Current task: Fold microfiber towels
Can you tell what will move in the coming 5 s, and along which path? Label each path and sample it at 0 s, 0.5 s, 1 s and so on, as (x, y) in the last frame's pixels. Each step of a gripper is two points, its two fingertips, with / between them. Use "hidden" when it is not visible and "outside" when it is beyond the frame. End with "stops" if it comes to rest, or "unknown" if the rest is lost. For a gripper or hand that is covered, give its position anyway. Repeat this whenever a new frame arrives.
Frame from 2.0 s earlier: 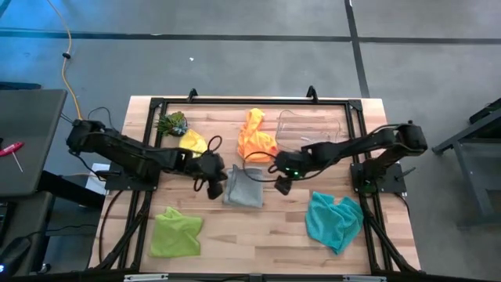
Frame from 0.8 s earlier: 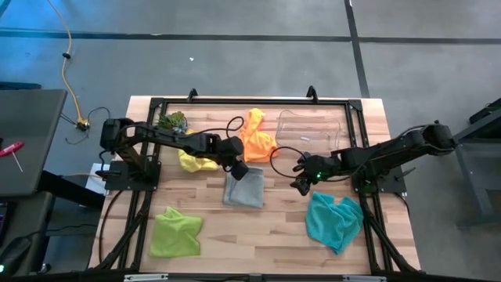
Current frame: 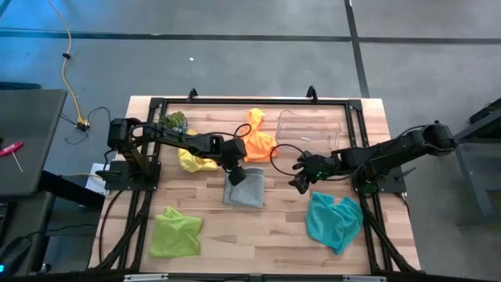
gray microfiber towel: (244, 187) (244, 187) (244, 187) (243, 187) (242, 188) (236, 190) stops
robot's left gripper: (238, 165)/(242, 174) (240, 166)/(241, 177) (240, 168)/(240, 172) (238, 174)/(238, 174) (229, 176)/(229, 176) (220, 179)/(220, 179) (218, 177)/(218, 183) (224, 167)/(227, 179) (229, 161)/(230, 171) (223, 151)/(224, 161) (223, 147)/(224, 159)
robot's right gripper: (289, 183)/(295, 177) (289, 182)/(295, 175) (288, 180)/(295, 174) (288, 180)/(295, 173) (288, 179)/(295, 173) (288, 179)/(295, 173) (287, 179)/(293, 173) (278, 176)/(284, 170) (255, 182)/(262, 177) (241, 186)/(248, 180) (243, 184)/(248, 181)

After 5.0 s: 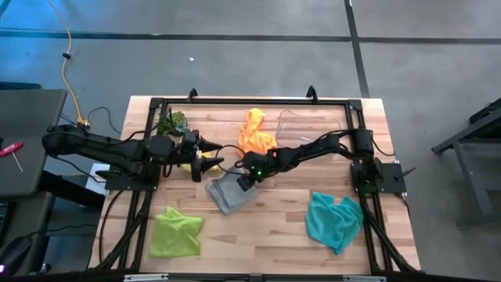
gray microfiber towel: (233, 190) (244, 180) (267, 154) (282, 137) (289, 131) (301, 134) (294, 131) (302, 139) stops
robot's left gripper: (223, 147)/(224, 159) (222, 141)/(225, 152) (221, 136)/(225, 147) (221, 135)/(225, 146) (221, 134)/(225, 144) (221, 134)/(225, 145) (221, 134)/(225, 144) (221, 134)/(225, 144) (221, 134)/(225, 144) (221, 134)/(225, 145) (223, 141)/(225, 152)
robot's right gripper: (243, 184)/(248, 181) (255, 172)/(255, 172) (270, 148)/(270, 148) (309, 116)/(309, 116) (304, 116)/(304, 116) (302, 129)/(302, 129) (290, 124)/(290, 124) (314, 140)/(314, 140) (317, 139)/(317, 139) (311, 135)/(320, 135) (298, 124)/(303, 119)

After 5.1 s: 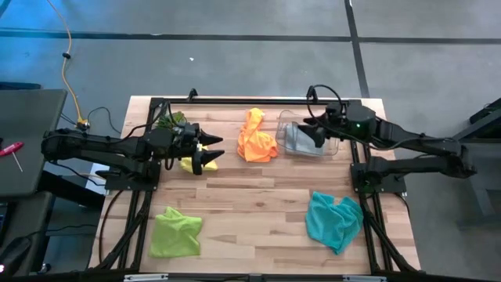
orange microfiber towel: (256, 139) (256, 139) (256, 139) (256, 139) (256, 139) (256, 140) (249, 148) (245, 158) (237, 172) (231, 183) (230, 185)
robot's left gripper: (223, 140)/(225, 151) (223, 141)/(225, 152) (230, 150)/(232, 164) (248, 158)/(244, 168) (250, 154)/(248, 158) (248, 149)/(248, 149) (231, 135)/(231, 135) (233, 157)/(233, 157) (215, 200)/(215, 200) (207, 213)/(207, 213) (204, 218)/(204, 218)
robot's right gripper: (298, 126)/(303, 120) (297, 128)/(302, 121) (297, 128)/(302, 122) (298, 129)/(302, 123) (298, 129)/(302, 123) (298, 130)/(302, 123) (298, 130)/(302, 123) (292, 140)/(296, 133) (272, 179)/(274, 168) (255, 180)/(257, 169) (246, 177)/(248, 168)

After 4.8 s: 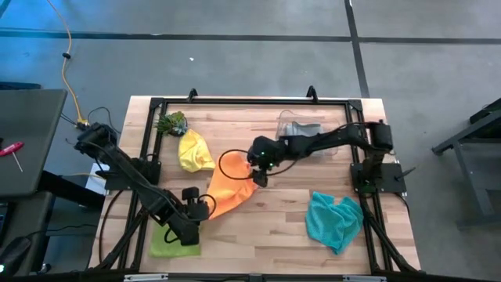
orange microfiber towel: (230, 185) (230, 185) (231, 183) (240, 167) (252, 150) (251, 163) (246, 144) (249, 133) (249, 160) (249, 179) (244, 190)
robot's left gripper: (204, 218)/(204, 218) (204, 218)/(204, 218) (205, 216)/(205, 216) (204, 176)/(204, 176) (202, 129)/(202, 129) (203, 154)/(203, 154) (196, 107)/(196, 107) (200, 117)/(200, 117) (204, 180)/(204, 180) (209, 220)/(209, 220) (205, 233)/(205, 233)
robot's right gripper: (249, 177)/(251, 167) (243, 175)/(244, 170) (233, 172)/(233, 171) (260, 147)/(260, 147) (284, 145)/(284, 145) (287, 169)/(287, 169) (286, 123)/(286, 123) (287, 147)/(287, 147) (286, 182)/(286, 182) (291, 204)/(291, 204) (292, 213)/(292, 213)

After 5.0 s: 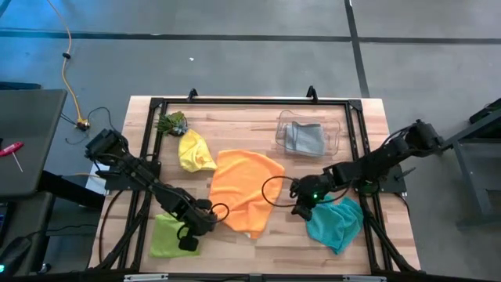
robot's left gripper: (205, 233)/(205, 233) (209, 229)/(207, 236) (198, 230)/(194, 244) (200, 228)/(195, 243) (201, 227)/(196, 242) (201, 228)/(197, 242) (206, 231)/(201, 245) (209, 235)/(204, 249) (208, 228)/(208, 243) (198, 222)/(200, 234) (203, 231)/(204, 241)
robot's right gripper: (292, 213)/(292, 213) (285, 208)/(286, 204) (283, 222)/(280, 210) (262, 242)/(259, 229) (255, 248)/(254, 239) (256, 240)/(256, 239) (271, 245)/(271, 245) (276, 236)/(276, 236) (273, 232)/(273, 232) stops

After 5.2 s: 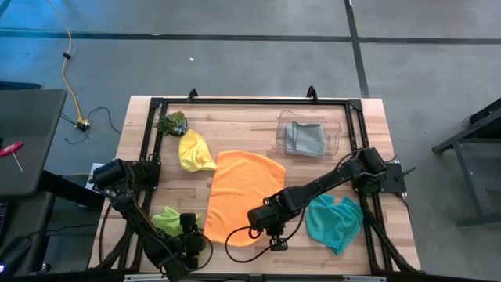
robot's left gripper: (204, 230)/(204, 240) (204, 236)/(204, 237) (202, 238)/(201, 246) (206, 237)/(204, 246) (208, 237)/(208, 240) (200, 245)/(200, 246) (201, 247)/(201, 247) (212, 210)/(212, 210) (215, 181)/(215, 181) (216, 178)/(216, 178) (215, 175)/(215, 175)
robot's right gripper: (270, 233)/(270, 233) (269, 233)/(269, 233) (268, 234)/(268, 234) (268, 234)/(268, 234) (267, 234)/(267, 234) (275, 242)/(275, 242) (285, 254)/(285, 254) (282, 205)/(282, 205) (285, 181)/(285, 181) (284, 187)/(284, 187) (283, 181)/(283, 181)

